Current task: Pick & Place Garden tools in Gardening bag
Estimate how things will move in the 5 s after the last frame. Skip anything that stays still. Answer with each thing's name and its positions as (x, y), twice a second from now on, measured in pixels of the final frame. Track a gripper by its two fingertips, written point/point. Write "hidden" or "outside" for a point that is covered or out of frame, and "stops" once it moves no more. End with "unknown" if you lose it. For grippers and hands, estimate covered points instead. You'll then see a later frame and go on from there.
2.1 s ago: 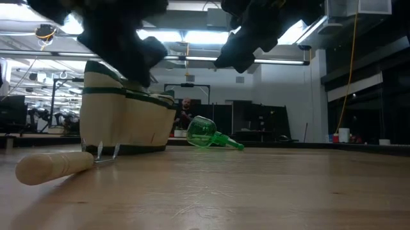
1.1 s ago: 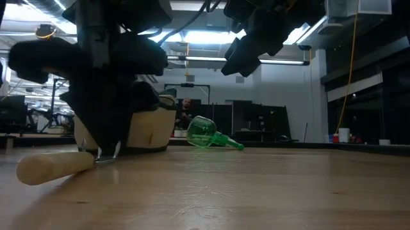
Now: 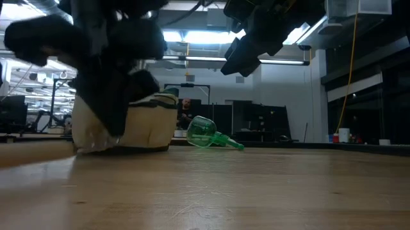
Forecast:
wooden-handled hand rake: (46, 149) (78, 66) (124, 13) (127, 16) (130, 28) (133, 45) (133, 65) (130, 73) (130, 73) (124, 88) (117, 93)
beige and green gardening bag: (122, 114) (122, 114) (122, 114) (122, 114) (122, 114) (122, 114) (122, 114) (115, 116) stops
robot's left gripper: (115, 132)/(115, 132) (136, 64)/(136, 64) (142, 10)/(142, 10) outside (142, 0)/(141, 0) (146, 11)/(146, 11) (150, 31)/(150, 31) (147, 41)/(147, 41) (147, 41)/(146, 41) (145, 62)/(145, 62) (139, 73)/(139, 73)
robot's right gripper: (232, 63)/(224, 73) (232, 63)/(224, 73) (232, 63)/(224, 73) (229, 61)/(222, 71) (217, 60)/(212, 68) (216, 60)/(212, 68) (217, 60)/(212, 69) (217, 61)/(213, 69) (217, 60)/(213, 69) stops

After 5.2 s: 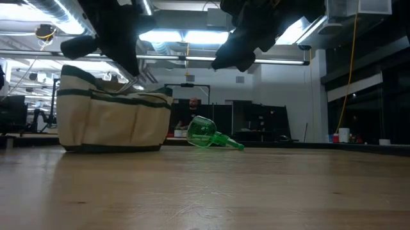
green spray bottle: (210, 135) (210, 135) (210, 135) (210, 135) (210, 135) (210, 135) (210, 135) (210, 135) (210, 135) (213, 124) (217, 106)
robot's left gripper: (136, 75)/(136, 75) (139, 73)/(133, 76) (137, 31)/(132, 33) outside outside outside outside outside (128, 6)/(127, 4) stops
robot's right gripper: (219, 58)/(214, 68) (219, 58)/(214, 68) (218, 60)/(213, 68) (219, 64)/(214, 71) (211, 66)/(209, 71) (233, 98)/(231, 98) (225, 115)/(226, 113) (224, 131)/(224, 128) (220, 144)/(220, 140) (221, 143)/(221, 143) (215, 108)/(216, 109)

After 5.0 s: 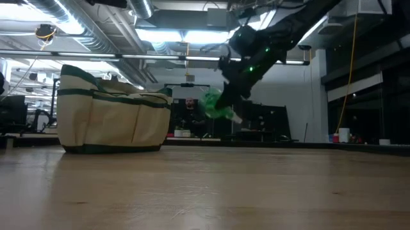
green spray bottle: (217, 106) (203, 76) (189, 47) (179, 23) (182, 21) (185, 26) (188, 29) (171, 45) (151, 46) (128, 53) (125, 56)
robot's left gripper: (126, 8)/(126, 5) (127, 6)/(126, 3) (122, 12)/(120, 8) (133, 7)/(131, 4) (152, 6)/(146, 4) (169, 17)/(163, 20) (167, 19)/(167, 19) (151, 31)/(151, 31) (135, 25)/(135, 25) (112, 34)/(112, 34) (109, 36)/(109, 36)
robot's right gripper: (215, 108)/(216, 109) (202, 72)/(202, 73) (193, 49)/(192, 51) (186, 19)/(185, 20) (195, 14)/(193, 15) (199, 13)/(196, 15) (200, 13)/(198, 14) (192, 24)/(187, 28) (190, 31)/(186, 35) (192, 36)/(188, 40) (192, 38)/(188, 42)

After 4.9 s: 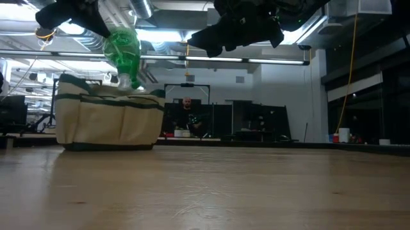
green spray bottle: (124, 56) (114, 65) (105, 73) (105, 76) stops
robot's left gripper: (109, 36)/(109, 36) (94, 48)/(94, 48) (81, 55)/(81, 55) (76, 64)/(77, 64) (87, 59)/(87, 61) (102, 47)/(102, 47) outside outside outside stops
robot's right gripper: (192, 38)/(188, 42) (193, 40)/(189, 45) (193, 40)/(189, 45) (193, 40)/(189, 45) (189, 43)/(186, 47) (162, 52)/(162, 56) (140, 73)/(144, 75) (135, 76)/(141, 80) (132, 77)/(139, 82) (132, 81)/(138, 85) (134, 83)/(135, 83)

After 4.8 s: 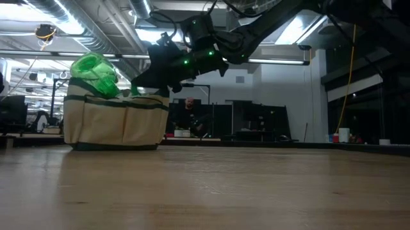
beige and green gardening bag: (115, 118) (117, 118) (119, 118) (129, 120) (139, 119) (137, 124) (139, 125) (141, 126) (141, 127) (141, 127) (137, 127)
green spray bottle: (102, 79) (104, 79) (122, 70) (130, 89) (144, 91) (181, 128) (190, 132) (193, 133) (193, 133) (193, 133) (188, 133)
robot's left gripper: outside outside outside outside outside outside outside (140, 25)/(140, 19) (174, 59)/(171, 56) (184, 92)/(172, 87) (168, 112)/(155, 109)
robot's right gripper: (134, 82)/(136, 84) (138, 81)/(139, 81) (153, 71)/(153, 72) (163, 92)/(163, 92) (177, 113)/(177, 113) (174, 83)/(174, 83) (200, 67)/(200, 67) (238, 84)/(238, 85) (237, 95)/(237, 95) (241, 96)/(238, 100) (241, 96)/(237, 101)

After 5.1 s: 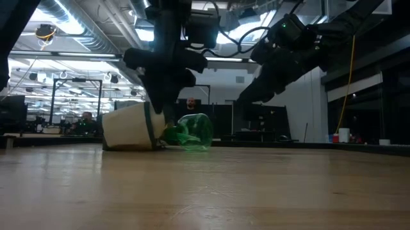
beige and green gardening bag: (136, 127) (134, 126) (133, 125) (146, 117) (152, 110) (124, 121) (130, 116) (143, 93) (158, 84) (154, 82) (152, 80)
green spray bottle: (187, 133) (186, 133) (185, 133) (174, 130) hidden (170, 132) stops
robot's left gripper: (167, 112)/(156, 111) (155, 110)/(155, 110) (157, 110)/(157, 110) (169, 104)/(169, 104) (185, 74)/(185, 74) (183, 101)/(183, 101) (193, 89)/(193, 89) (186, 37)/(186, 37) (182, 20)/(182, 20) (181, 19)/(181, 19) (177, 14)/(177, 14)
robot's right gripper: (240, 97)/(237, 102) (238, 110)/(237, 114) (207, 145)/(213, 145) (176, 131)/(180, 131) (189, 95)/(188, 99) (235, 99)/(230, 105) (220, 79)/(211, 86) (221, 74)/(208, 79) (212, 65)/(201, 69) (198, 63)/(183, 70) (195, 56)/(194, 56)

